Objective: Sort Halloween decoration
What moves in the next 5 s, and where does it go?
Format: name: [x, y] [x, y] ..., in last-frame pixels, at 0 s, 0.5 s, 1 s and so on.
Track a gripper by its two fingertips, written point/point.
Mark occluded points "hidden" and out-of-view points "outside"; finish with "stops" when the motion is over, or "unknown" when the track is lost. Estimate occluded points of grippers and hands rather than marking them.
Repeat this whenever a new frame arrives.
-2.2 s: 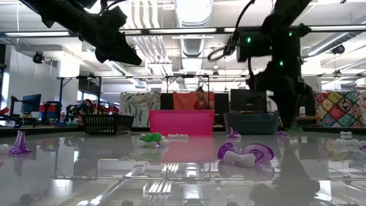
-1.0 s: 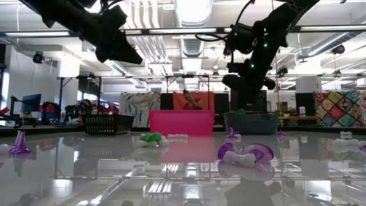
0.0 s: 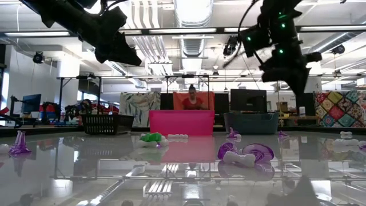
white toy bone: [346, 133] [351, 133] [356, 133] [360, 133] [360, 133] [359, 134] [352, 134] [349, 134] stops
robot's right gripper: [301, 96]/[302, 96] [341, 111]/[341, 110] [345, 124]/[345, 124] [347, 135]/[347, 135] [353, 122]/[353, 122] [364, 130]/[364, 130] [346, 134]/[346, 134] [337, 127]/[338, 127] [355, 125]/[354, 123] [362, 134]/[359, 131] [349, 136]/[347, 133]

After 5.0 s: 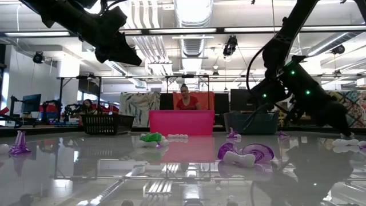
white toy bone: [347, 134] [347, 134] [309, 113] [246, 79] [184, 49] [149, 66] [140, 72] [130, 77] [124, 80] hidden hidden
robot's left gripper: [139, 63]/[140, 62] [139, 63]/[140, 62] [139, 63]/[140, 62] [142, 58]/[142, 57] [133, 27]/[133, 25] outside outside outside outside outside [128, 32]/[128, 30]
robot's right gripper: [349, 136]/[347, 133] [348, 136]/[348, 136] [331, 119]/[331, 119] [246, 80]/[246, 80] [185, 49]/[185, 49] [151, 64]/[151, 64] [133, 75]/[133, 75] [129, 75]/[129, 75] [122, 85]/[124, 87] [129, 74]/[133, 77] [170, 34]/[172, 40]

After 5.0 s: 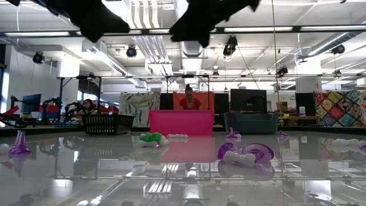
white toy bone: [145, 136] [145, 136] [145, 136] [145, 136] [146, 129] [137, 102] [113, 98] [112, 111] hidden hidden hidden
robot's left gripper: [128, 32]/[128, 30] [144, 87]/[144, 86] [151, 119]/[150, 120] [146, 133]/[146, 135] [145, 136]/[145, 136] [135, 90]/[135, 90] [110, 99]/[110, 99] [108, 110]/[109, 110] [110, 104]/[113, 105] [134, 72]/[137, 70] [137, 67]/[139, 65]
robot's right gripper: [170, 34]/[172, 40] [202, 33]/[203, 39] [204, 37]/[205, 43] [204, 38]/[205, 44] [204, 38]/[205, 44] [204, 38]/[205, 44] [204, 38]/[205, 43] [203, 38]/[205, 44] [207, 44]/[209, 50] [224, 74]/[228, 79] [228, 112]/[232, 112]

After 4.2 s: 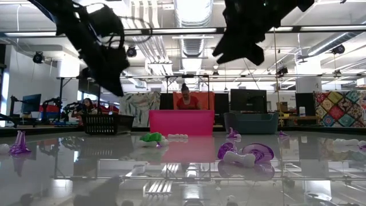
translucent purple toy: [232, 133] [232, 133] [232, 133] [232, 133] [231, 134] [231, 134] [214, 122] [184, 96] [194, 102] hidden hidden
robot's left gripper: [119, 95]/[122, 95] [137, 66]/[139, 64] [136, 67]/[138, 65] [135, 70]/[137, 68] [135, 70]/[137, 68] [135, 70]/[136, 69] [135, 70]/[137, 69] [135, 69]/[136, 67] [135, 69]/[136, 67] [140, 80]/[141, 78] [157, 93]/[156, 93]
robot's right gripper: [214, 56]/[217, 62] [227, 94]/[232, 97] [230, 118]/[233, 117] [230, 125]/[233, 125] [227, 129]/[229, 129] [228, 134]/[229, 134] [213, 120]/[213, 120] [184, 94]/[184, 94] [195, 100]/[196, 100] [194, 94]/[198, 94] [199, 82]/[203, 82]

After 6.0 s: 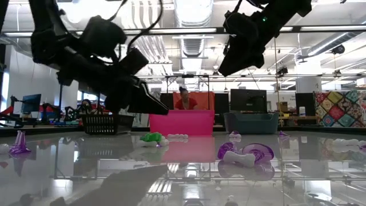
white toy bone: [174, 136] [174, 136] [174, 136] [173, 136] [162, 107] [120, 100] hidden hidden hidden hidden hidden
robot's left gripper: [167, 110]/[166, 111] [170, 123]/[171, 125] [172, 134]/[172, 136] [168, 138]/[168, 138] [158, 105]/[158, 105] [117, 100]/[117, 100] [111, 104]/[113, 105] [115, 105]/[118, 105] [121, 101]/[123, 101] stops
robot's right gripper: [220, 72]/[223, 75] [216, 69]/[219, 72] [217, 71]/[220, 73] [217, 71]/[220, 74] [217, 71]/[220, 74] [217, 70]/[220, 74] [217, 70]/[220, 74] [217, 69]/[221, 75] [232, 108]/[237, 110] [232, 131]/[237, 130] [235, 134]/[239, 133]

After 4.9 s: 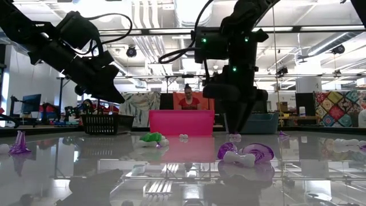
translucent purple toy: [235, 133] [238, 134] [231, 134] [219, 134] [218, 134] [218, 134] [217, 131] [208, 121] [187, 97] [189, 101] hidden
white toy bone: [235, 136] [239, 136] [233, 136] [224, 136] [220, 136] stops
robot's left gripper: [121, 102]/[123, 101] [121, 102]/[123, 101] [121, 101]/[123, 101] [121, 102]/[123, 101] [121, 102]/[123, 101] [121, 102]/[123, 101] [121, 102]/[123, 101] [121, 102]/[123, 101] [124, 99]/[126, 98] [126, 96]/[127, 95] [126, 96]/[127, 95]
robot's right gripper: [233, 133]/[238, 132] [235, 134]/[238, 133] [232, 130]/[232, 130] [223, 122]/[223, 122] [215, 122]/[219, 122] [215, 135]/[221, 133] [216, 134]/[217, 134] [209, 117]/[209, 117] [189, 94]/[189, 94] [188, 97]/[191, 98] [203, 81]/[207, 86]

